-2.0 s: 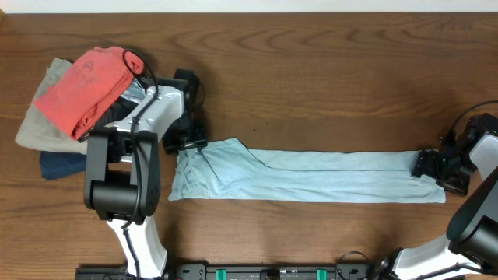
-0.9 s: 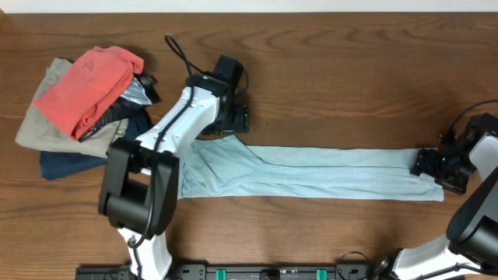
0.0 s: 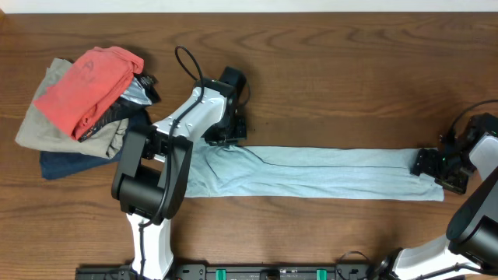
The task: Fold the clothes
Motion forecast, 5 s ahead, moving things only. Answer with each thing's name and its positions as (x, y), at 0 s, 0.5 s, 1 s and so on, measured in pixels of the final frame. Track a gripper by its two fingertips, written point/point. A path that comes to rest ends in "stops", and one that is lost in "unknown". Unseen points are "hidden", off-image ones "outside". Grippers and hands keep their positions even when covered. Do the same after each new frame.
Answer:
light blue shirt: (302, 172) (302, 172) (302, 172) (302, 172) (302, 172) (302, 172) (303, 173) (307, 173) (305, 172) (289, 173) (283, 173)
robot's left gripper: (232, 143)/(233, 143) (241, 155)/(242, 155) (258, 174)/(258, 174) (258, 174)/(259, 175) (258, 149)/(260, 149) (257, 151)/(277, 153) (214, 130)/(235, 127) (191, 131)/(212, 125) (180, 132)/(202, 125) stops
robot's right gripper: (412, 172)/(442, 185) (412, 172)/(442, 185) (412, 172)/(442, 185) (412, 172)/(442, 185) (412, 172)/(442, 185) (412, 172)/(442, 186) (413, 173)/(441, 183) (426, 176)/(426, 176) (419, 165)/(419, 165) (378, 168)/(378, 168) (351, 170)/(351, 170)

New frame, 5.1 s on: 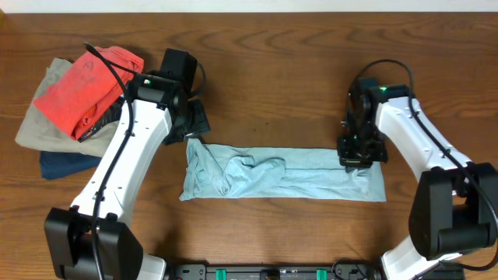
light blue shirt: (282, 173) (280, 173) (280, 173) (280, 173) (283, 175) (240, 168) (244, 169) (262, 171) stops
robot's left gripper: (180, 132)/(202, 125) (180, 133)/(202, 126) (176, 138)/(206, 131) (183, 164)/(213, 162) (209, 173)/(210, 173) (159, 150)/(160, 149) (231, 152)/(232, 152) (284, 166)/(285, 167) (298, 166)/(315, 171) (213, 138)/(231, 135) (208, 156)/(226, 152)
robot's right gripper: (348, 171)/(348, 171) (314, 168)/(337, 168) (322, 169)/(342, 169) (346, 160)/(369, 163) (358, 157)/(384, 161) (371, 156)/(398, 162) (376, 156)/(403, 162) (376, 156)/(403, 162) (370, 155)/(406, 163) (318, 157)/(341, 157) (288, 182)/(303, 180)

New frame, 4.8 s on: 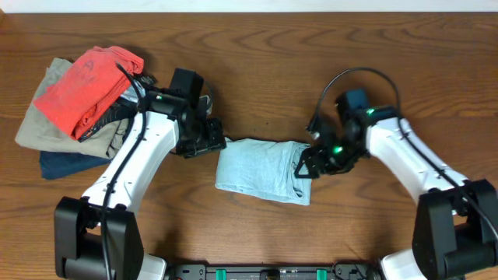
light blue shirt: (264, 171) (264, 171) (281, 178) (293, 180) (301, 173) (304, 169) (304, 169) (307, 172) (257, 129) (168, 96) (83, 82)
robot's left gripper: (208, 149)/(226, 145) (207, 164)/(225, 160) (216, 173)/(234, 171) (226, 176)/(251, 173) (239, 143)/(263, 143) (252, 146)/(278, 151) (268, 134)/(292, 140) (301, 156)/(308, 159) (270, 130)/(270, 130) (151, 57)/(152, 56) (38, 82)/(67, 60)
robot's right gripper: (294, 176)/(313, 173) (298, 193)/(298, 193) (324, 202)/(329, 202) (337, 192)/(358, 195) (343, 158)/(368, 162) (346, 157)/(379, 160) (343, 164)/(376, 168) (342, 165)/(376, 169) (344, 164)/(378, 169) stops

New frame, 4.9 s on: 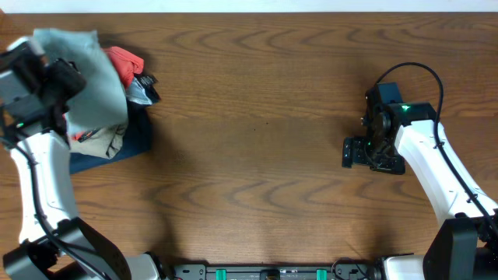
light blue shirt: (83, 81) (82, 88) (81, 93) stops
robot's left gripper: (54, 70)/(71, 59) (50, 77)/(80, 56) (161, 120)/(196, 111) (137, 162)/(178, 153) (120, 185)/(169, 188) (118, 188)/(168, 192) stops
robot's right gripper: (346, 164)/(380, 169) (344, 163)/(381, 168) (334, 147)/(370, 151) (352, 141)/(392, 143) (358, 169)/(400, 170) (359, 172)/(400, 173) (359, 172)/(400, 173) (361, 172)/(403, 171) (354, 162)/(398, 151) (358, 159)/(402, 153) (359, 158)/(403, 153)

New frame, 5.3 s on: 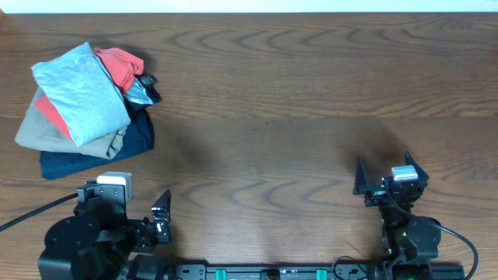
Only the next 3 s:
robot's left gripper: (119, 188)/(168, 193) (114, 191)/(164, 194) (124, 182)/(168, 180) (133, 159)/(174, 157) stops

